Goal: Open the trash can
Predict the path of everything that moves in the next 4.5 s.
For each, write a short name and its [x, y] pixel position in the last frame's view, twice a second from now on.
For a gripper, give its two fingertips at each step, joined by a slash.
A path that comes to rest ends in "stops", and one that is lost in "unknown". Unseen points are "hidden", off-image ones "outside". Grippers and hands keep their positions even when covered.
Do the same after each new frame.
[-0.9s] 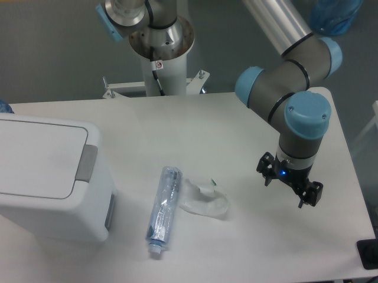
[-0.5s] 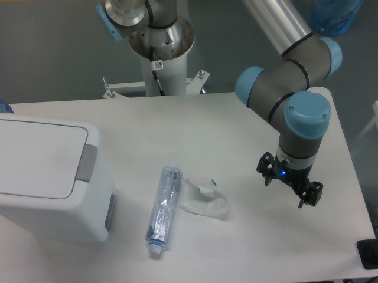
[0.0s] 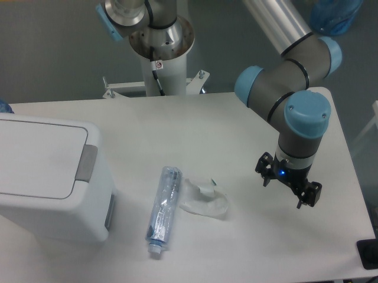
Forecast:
gripper: [300, 205]/[268, 185] [295, 201]/[259, 184] [262, 200]/[221, 185] [212, 195]/[168, 178] [170, 193]/[126, 175] [130, 181]/[90, 160] [130, 184]/[91, 163] [129, 187]/[90, 166] [131, 187]/[91, 166] [182, 205]/[138, 188]

